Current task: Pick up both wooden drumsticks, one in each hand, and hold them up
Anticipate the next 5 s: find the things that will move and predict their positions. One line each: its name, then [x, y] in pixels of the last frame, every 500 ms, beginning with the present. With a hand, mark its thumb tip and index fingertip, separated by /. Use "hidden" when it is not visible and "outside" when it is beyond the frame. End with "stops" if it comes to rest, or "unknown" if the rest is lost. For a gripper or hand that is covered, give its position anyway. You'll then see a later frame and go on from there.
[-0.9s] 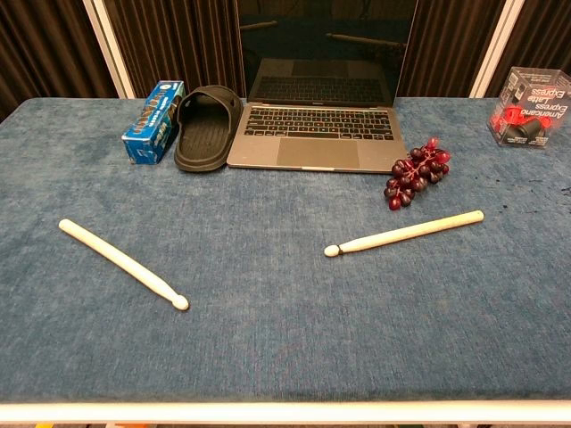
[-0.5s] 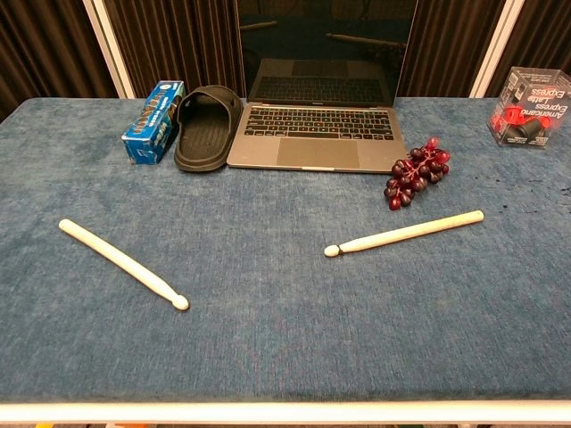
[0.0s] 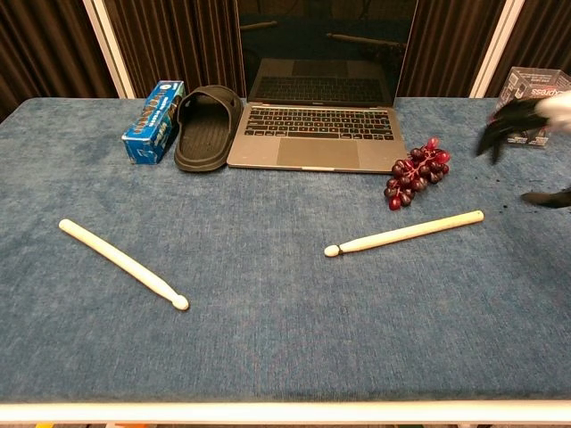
wooden drumstick with black band: [405, 234] [405, 234] [405, 234] [405, 234] [406, 234] [406, 233] [427, 189] [490, 82] [501, 79] [496, 98] [495, 108]
left robot hand: outside outside outside outside outside outside outside [12, 179]/[40, 142] [61, 227]/[87, 207] [74, 238]/[87, 222] [79, 243]/[87, 230]
right robot hand: [521, 197]/[477, 154] [484, 224]/[453, 194] [465, 226]/[444, 205] [459, 228]/[445, 214] [456, 230]/[446, 218] [455, 230]/[445, 218] [482, 192]/[470, 177] [564, 100]/[547, 81] [569, 101]/[558, 82] [562, 118]/[549, 101] [559, 127]/[547, 111]

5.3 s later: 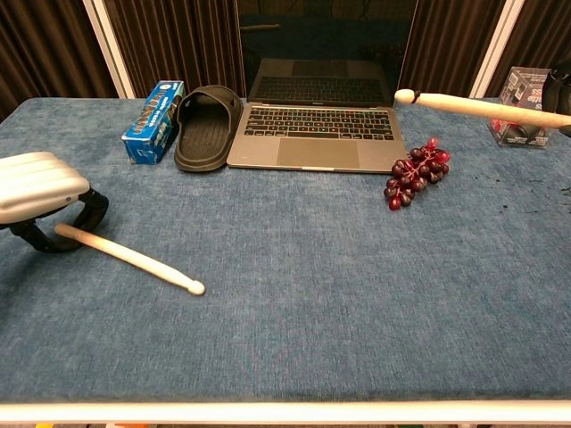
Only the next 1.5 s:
wooden drumstick with black band: [495, 111] [492, 111] [436, 108] [335, 107]
plain wooden drumstick: [129, 257] [137, 209] [174, 134] [234, 95]
left robot hand: [80, 244]/[86, 231] [84, 230]/[82, 217] [125, 189]/[119, 175] [181, 167]/[175, 151]
right robot hand: [559, 129]/[548, 113] [551, 142]/[545, 127] [486, 170]/[481, 151] [389, 184]/[384, 164]

